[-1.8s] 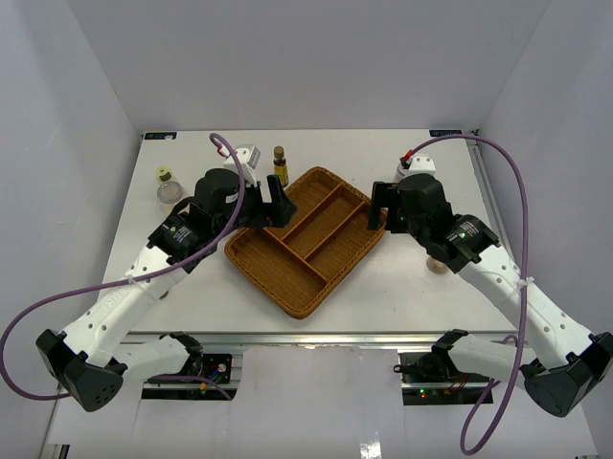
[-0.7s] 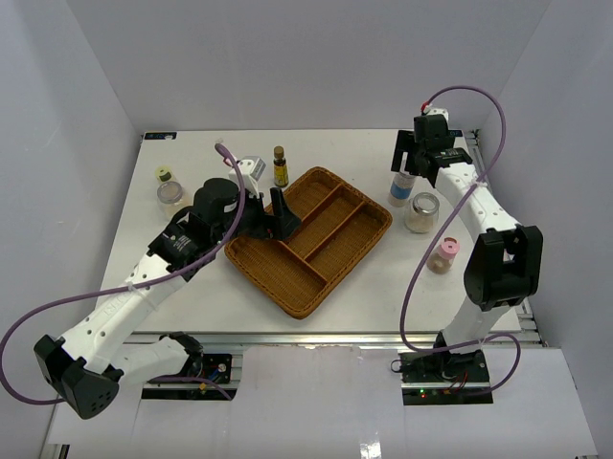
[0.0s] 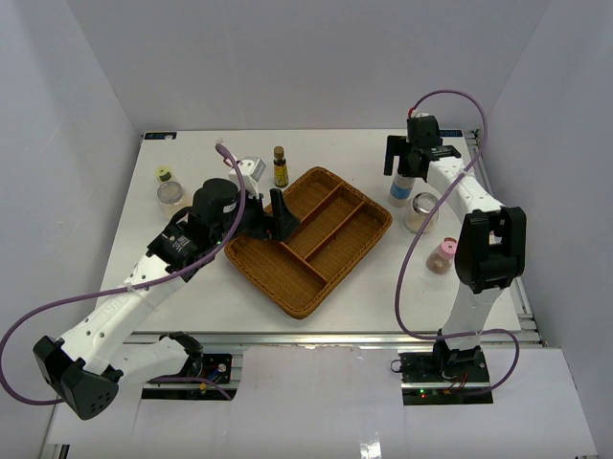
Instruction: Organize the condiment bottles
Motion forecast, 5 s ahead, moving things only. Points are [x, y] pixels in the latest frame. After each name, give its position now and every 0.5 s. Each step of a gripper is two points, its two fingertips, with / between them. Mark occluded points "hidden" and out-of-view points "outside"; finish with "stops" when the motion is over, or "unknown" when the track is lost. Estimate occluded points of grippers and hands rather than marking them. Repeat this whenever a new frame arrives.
blue-label shaker with silver lid: [402, 186] [402, 186] [406, 180] [383, 157] [346, 180] [339, 192] [340, 197] stops
robot's left gripper: [270, 216]/[299, 221] [269, 216]/[298, 221] [267, 216]/[296, 220] [260, 214]/[290, 217] [255, 214]/[286, 217] [256, 215]/[287, 217] [241, 213]/[272, 209] [224, 215]/[255, 207] [219, 213]/[249, 204] [221, 211]/[247, 203] [223, 211]/[244, 205]
robot's right gripper: [392, 170]/[423, 172] [397, 171]/[419, 171] [399, 165]/[420, 165] [372, 143]/[396, 140] [334, 167]/[355, 160] [331, 181]/[352, 174] [331, 190]/[351, 183] [332, 189]/[352, 181] [333, 186]/[363, 175] [354, 155]/[389, 145] [361, 157]/[397, 147]

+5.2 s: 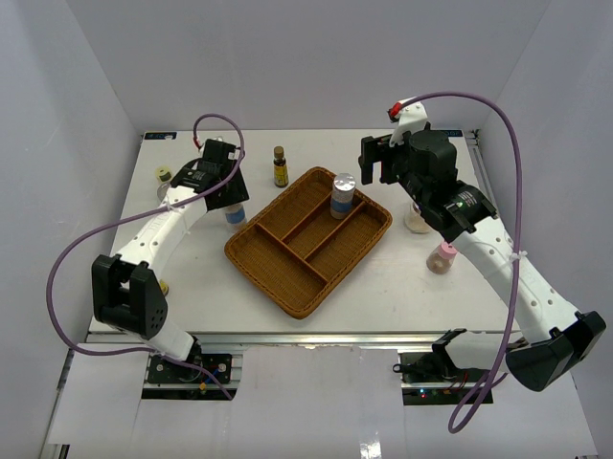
blue-label shaker with silver lid: [233, 207] [282, 200] [311, 210] [312, 220] [311, 225] stops
round glass jar with metal lid: [421, 213] [421, 213] [421, 213] [421, 213] [421, 213] [421, 213] [421, 213] [421, 213] [425, 207] [430, 200] [365, 178]
robot's left gripper: [220, 203]/[241, 197] [268, 194]/[291, 196] [297, 200]/[319, 206] [300, 213]/[321, 220] [300, 216]/[323, 224] [298, 200]/[329, 207] [279, 187]/[313, 192] [262, 184]/[298, 189] [259, 184]/[295, 189] [248, 185]/[284, 188] [222, 187]/[256, 183]
robot's right gripper: [361, 158]/[397, 148] [366, 169]/[401, 161] [370, 175]/[406, 168] [377, 176]/[413, 170] [379, 181]/[415, 174] [394, 189]/[429, 187] [415, 205]/[447, 208] [412, 214]/[442, 216] [408, 218]/[437, 219] [411, 212]/[439, 213] [350, 195]/[378, 182]

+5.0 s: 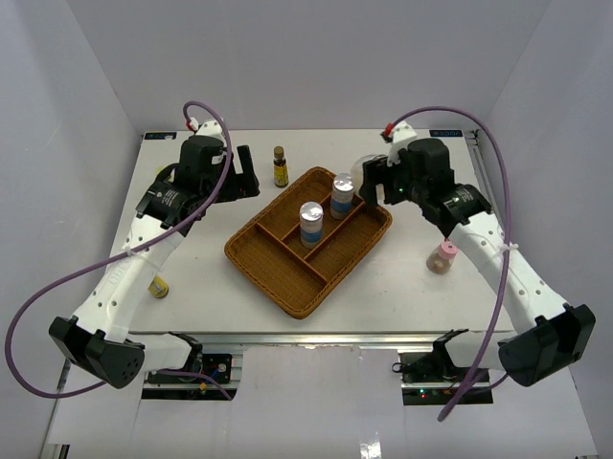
round glass jar with metal lid: [372, 175] [302, 210] hidden hidden hidden hidden [302, 282] stops
robot's left gripper: [222, 186]/[257, 182] [204, 188]/[238, 179] [182, 185]/[216, 173] [184, 186]/[216, 174] [186, 186]/[218, 174] [185, 186]/[217, 173] [176, 191]/[205, 175] [159, 198]/[185, 180] [161, 203]/[184, 188] [158, 197]/[182, 182] [155, 200]/[180, 185]
robot's right gripper: [362, 190]/[392, 179] [282, 247]/[305, 223] [273, 275]/[295, 251] [285, 290]/[306, 268] [283, 290]/[304, 269] [284, 288]/[307, 266] [287, 272]/[313, 250] [301, 267]/[328, 244] [326, 258]/[355, 235] [342, 250]/[373, 227] [342, 249]/[373, 227]

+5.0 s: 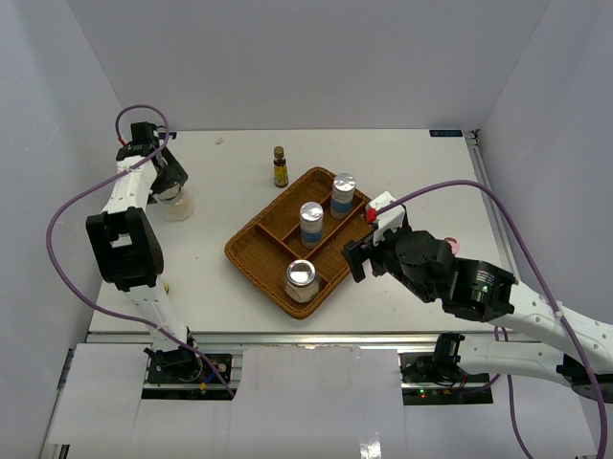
round glass jar with metal lid: [175, 202] [175, 202] [178, 206] [194, 216] [231, 217] [251, 248] [256, 252] [260, 252] stops
robot's left gripper: [156, 201]/[180, 185] [160, 201]/[180, 189] [163, 211]/[183, 199] [177, 212]/[200, 202] [217, 211]/[243, 206] [236, 242]/[262, 239] [242, 247]/[267, 244] [241, 243]/[272, 238] [230, 217]/[262, 207] [182, 221]/[202, 203] [165, 229]/[186, 198]
robot's right gripper: [342, 249]/[373, 227] [344, 248]/[376, 226] [345, 247]/[377, 225] [346, 248]/[377, 226] [346, 248]/[377, 226] [343, 247]/[375, 225] [345, 247]/[376, 225] [347, 246]/[378, 225] [351, 245]/[383, 224] [357, 248]/[389, 226] [350, 251]/[381, 229]

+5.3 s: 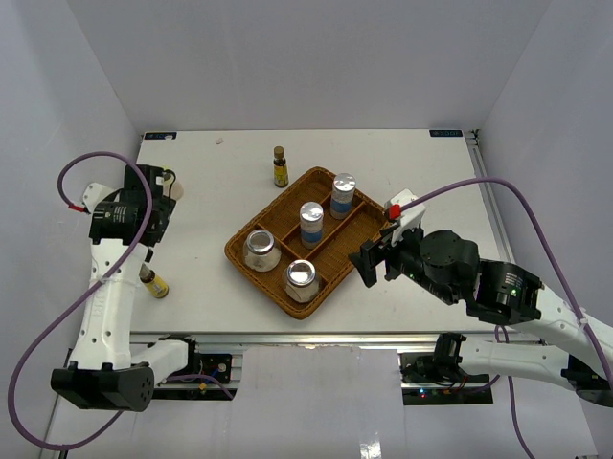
small yellow-label bottle: [154, 283] [154, 283] [154, 283] [154, 283] [152, 285] [151, 268] [210, 213] [273, 186] [283, 202] [287, 209] [288, 210]
robot's left gripper: [146, 247]/[162, 213] [134, 272]/[145, 239] [132, 284]/[143, 255] [137, 286]/[146, 261] [139, 276]/[143, 268] [134, 270]/[141, 261] [171, 190]/[182, 184] [267, 169]/[278, 169] [276, 188]/[286, 189] [281, 200]/[295, 202] [272, 190]/[300, 192]
robot's right gripper: [349, 254]/[380, 231] [347, 252]/[378, 229] [342, 253]/[372, 230] [345, 253]/[376, 230] [349, 254]/[380, 231] [348, 255]/[379, 232] [348, 253]/[379, 230] [358, 246]/[391, 226] [362, 246]/[396, 227] stops

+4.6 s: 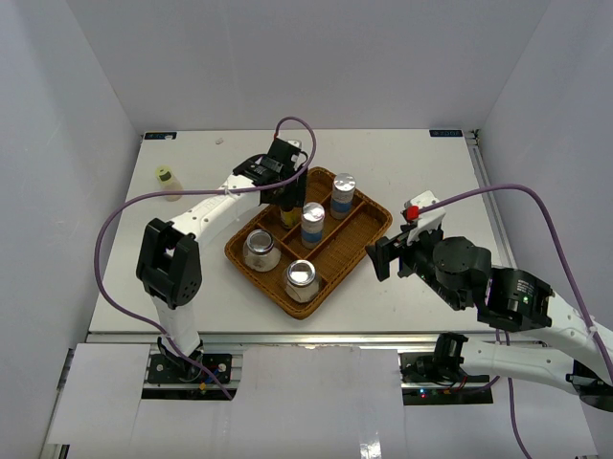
small yellow-label bottle: hidden [280, 167] [280, 167] [280, 167] [281, 167] [282, 168] [290, 163] [313, 167] [312, 175] [311, 183] [310, 189]
robot's left gripper: [276, 201]/[300, 203] [272, 161]/[301, 162] [260, 152]/[284, 151] [269, 151]/[289, 153] [276, 155]/[285, 156] [277, 156]/[286, 157] [287, 151]/[297, 153] [308, 155]/[319, 158] [306, 172]/[316, 175] [304, 176]/[323, 182] [291, 157]/[317, 163]
robot's right gripper: [366, 246]/[400, 226] [366, 246]/[400, 226] [369, 242]/[404, 224] [373, 240]/[408, 222] [384, 237]/[421, 222] [389, 234]/[427, 219] [389, 234]/[426, 220] [380, 237]/[417, 222] stops

